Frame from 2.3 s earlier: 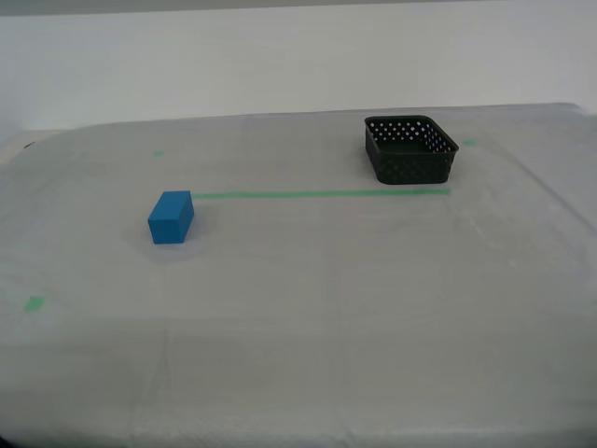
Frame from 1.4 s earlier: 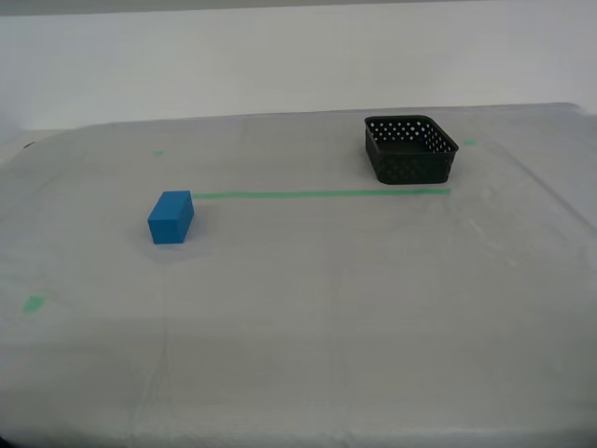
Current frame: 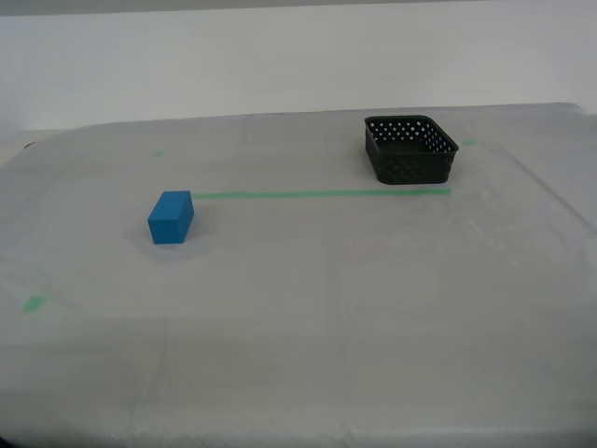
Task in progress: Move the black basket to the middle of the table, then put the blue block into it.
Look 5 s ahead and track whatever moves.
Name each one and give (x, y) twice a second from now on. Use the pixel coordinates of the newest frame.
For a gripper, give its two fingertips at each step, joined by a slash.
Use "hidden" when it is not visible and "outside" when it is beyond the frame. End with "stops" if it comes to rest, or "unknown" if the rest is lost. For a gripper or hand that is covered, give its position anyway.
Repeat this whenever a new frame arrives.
right gripper: outside outside outside outside outside outside (436, 57)/(484, 63) (427, 87)/(473, 92) (420, 121)/(464, 124) (420, 138)/(464, 141) (422, 149)/(460, 153)

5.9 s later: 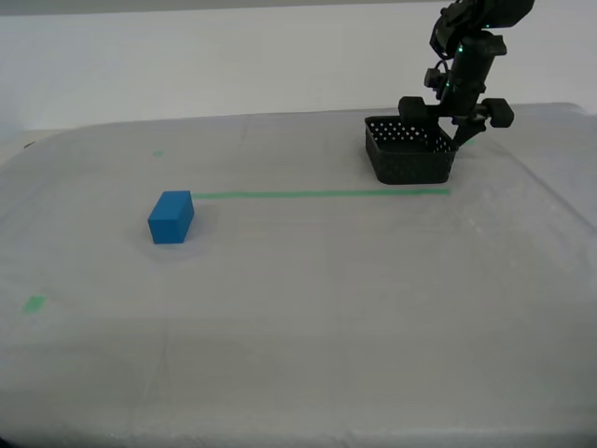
black perforated basket: (410, 150) (411, 150) (411, 143) (404, 130) (385, 118) (366, 106) (349, 109) (332, 122) (329, 145) (329, 166) (332, 179)
right gripper: (431, 148)/(448, 151) (437, 148)/(441, 149) (437, 142)/(441, 142) (432, 126)/(436, 126) (416, 111)/(420, 112) (399, 96)/(404, 97) (383, 101)/(388, 101) (367, 117)/(372, 118) (365, 142)/(370, 143) (367, 163)/(372, 164) (368, 175)/(373, 176)

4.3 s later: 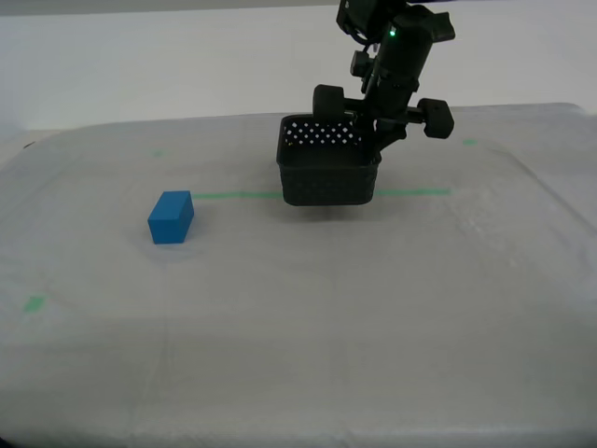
black perforated basket: (328, 161) (331, 174) (333, 184) (333, 188) stops
right gripper: (367, 158)/(371, 159) (368, 170)/(372, 171) (368, 181)/(373, 181) (367, 181)/(375, 181) (361, 182)/(384, 182) (352, 183)/(393, 183) (347, 178)/(400, 178) (356, 149)/(410, 150) (387, 120)/(447, 119) (448, 107)/(513, 106) (494, 109)/(563, 108)

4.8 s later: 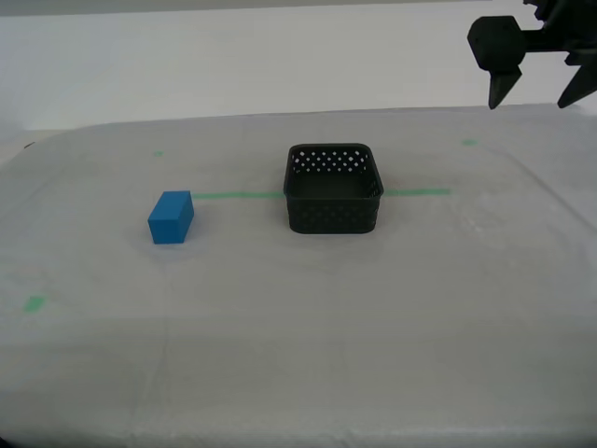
left gripper: outside outside outside outside outside outside outside outside outside (19, 43)/(26, 42) (35, 70)/(42, 68)

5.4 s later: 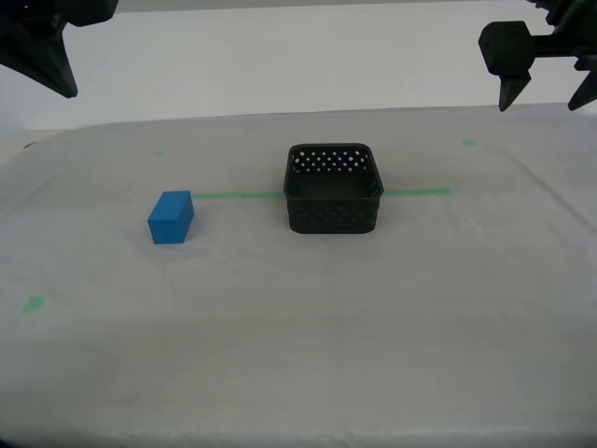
left gripper: (69, 97)/(76, 95) (97, 122)/(104, 121) (118, 145)/(128, 143) (112, 143)/(152, 137) (100, 145)/(166, 135) (99, 143)/(166, 135) (104, 146)/(170, 139) (110, 157)/(175, 150) (124, 185)/(186, 179) (139, 209)/(197, 203) (152, 217)/(208, 211)

